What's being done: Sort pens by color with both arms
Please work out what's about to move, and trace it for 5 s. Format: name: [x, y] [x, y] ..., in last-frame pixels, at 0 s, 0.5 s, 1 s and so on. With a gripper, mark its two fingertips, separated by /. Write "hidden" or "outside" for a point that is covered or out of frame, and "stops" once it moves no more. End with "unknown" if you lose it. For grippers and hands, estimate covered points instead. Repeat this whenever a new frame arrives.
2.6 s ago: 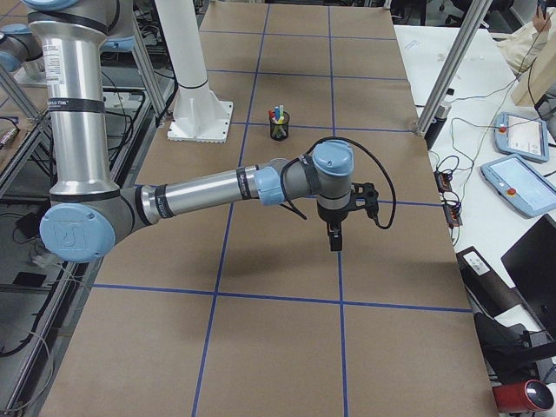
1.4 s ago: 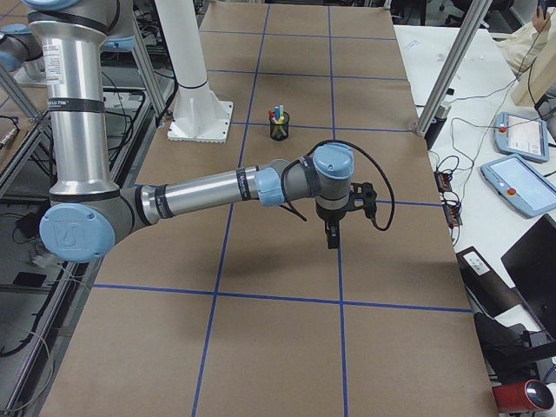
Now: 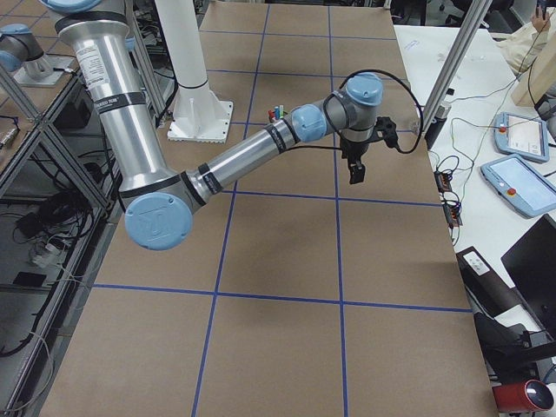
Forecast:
robot's right gripper: [344, 161]/[352, 184] [333, 128]/[341, 148] [310, 107]/[314, 125] [297, 100]/[298, 116] [290, 89]/[291, 101] [286, 87]/[288, 98] [283, 91]/[289, 101] [280, 90]/[290, 100] [286, 92]/[296, 103] [285, 95]/[294, 106] [277, 98]/[286, 109]

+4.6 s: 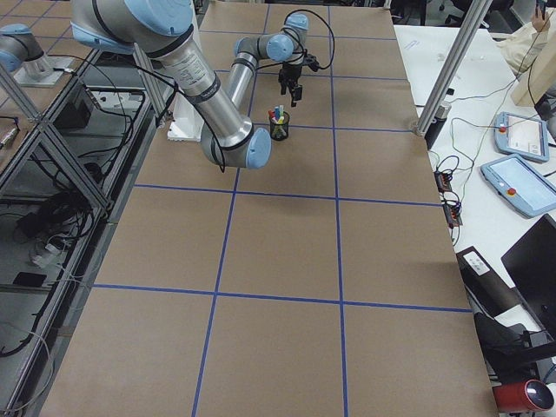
robot's right gripper: [283, 95]/[293, 107] [276, 98]/[285, 109] [273, 102]/[282, 113] [271, 104]/[280, 115] [270, 107]/[279, 117] [272, 108]/[281, 117] [275, 110]/[283, 120] stops

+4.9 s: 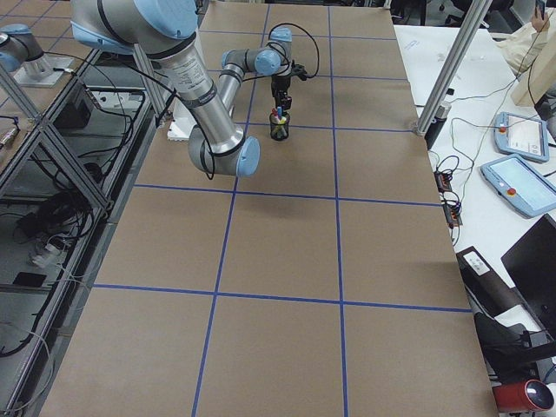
blue marker pen: [280, 122] [280, 122] [280, 122] [280, 122] [280, 122] [280, 122] [279, 122] [279, 122] [280, 121] [281, 117] [283, 109]
robot's right gripper: [278, 109]/[284, 116] [279, 109]/[284, 115] [279, 110]/[284, 116] [279, 111]/[283, 116] [278, 112]/[282, 117] [278, 112]/[280, 115] [278, 113]/[280, 115] [278, 112]/[279, 114] [279, 110]/[280, 112] [282, 107]/[283, 109] [285, 97]/[287, 100]

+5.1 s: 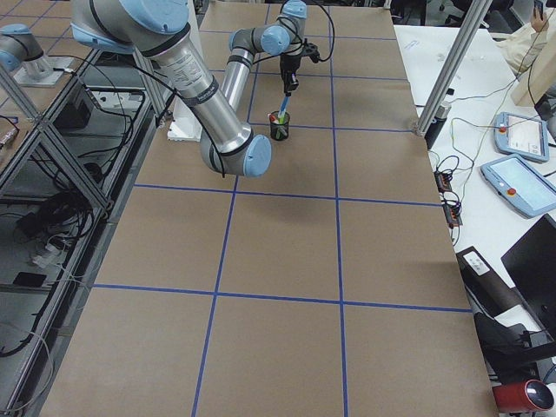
blue marker pen: [284, 107] [297, 104] [315, 108] [337, 115] [359, 122] [361, 128] [356, 134] [347, 140] [332, 145] stops
robot's left gripper: outside outside outside outside outside outside outside outside outside outside/[317, 2] [319, 13]/[319, 17]
robot's right gripper: [286, 94]/[288, 97] [296, 89]/[298, 92] [320, 91]/[321, 93] [347, 97]/[349, 100] [363, 108]/[365, 111] [359, 116]/[360, 119] [353, 122]/[354, 125] [349, 123]/[353, 128] [344, 116]/[352, 128] [339, 112]/[347, 127] [336, 111]/[343, 129]

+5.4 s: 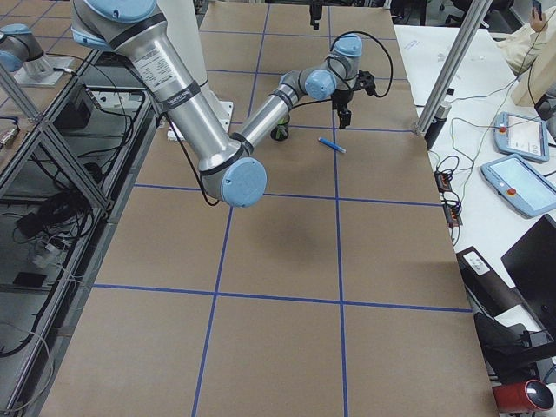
robot's left gripper: [312, 27]/[315, 31] [306, 43]/[310, 49] [299, 63]/[304, 72] [293, 84]/[298, 93] [286, 98]/[292, 108] [273, 105]/[279, 116] [269, 110]/[274, 120] [270, 113]/[274, 123] [269, 115]/[273, 123] [267, 116]/[270, 124] [266, 118]/[269, 126]

